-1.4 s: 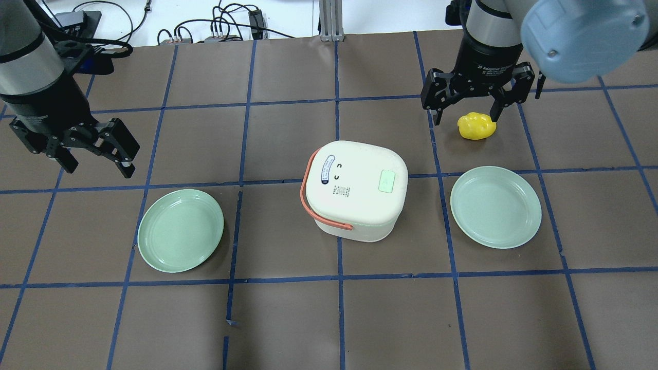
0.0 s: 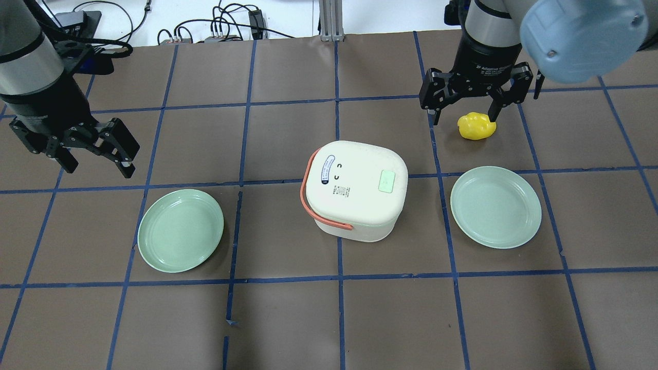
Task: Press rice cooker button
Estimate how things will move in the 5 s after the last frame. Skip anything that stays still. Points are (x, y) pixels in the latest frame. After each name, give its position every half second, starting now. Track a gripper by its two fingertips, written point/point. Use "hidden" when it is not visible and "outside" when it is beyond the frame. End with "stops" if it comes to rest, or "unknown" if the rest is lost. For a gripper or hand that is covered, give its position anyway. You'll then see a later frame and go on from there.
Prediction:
right gripper: (435, 123)/(491, 120) (435, 123)/(491, 120) (425, 123)/(482, 122) (398, 134)/(448, 137) (382, 157)/(409, 161) (385, 171)/(399, 174) (387, 183)/(391, 184) (387, 187)/(391, 188) (383, 184)/(393, 186) (387, 165)/(410, 167) (400, 131)/(440, 134)

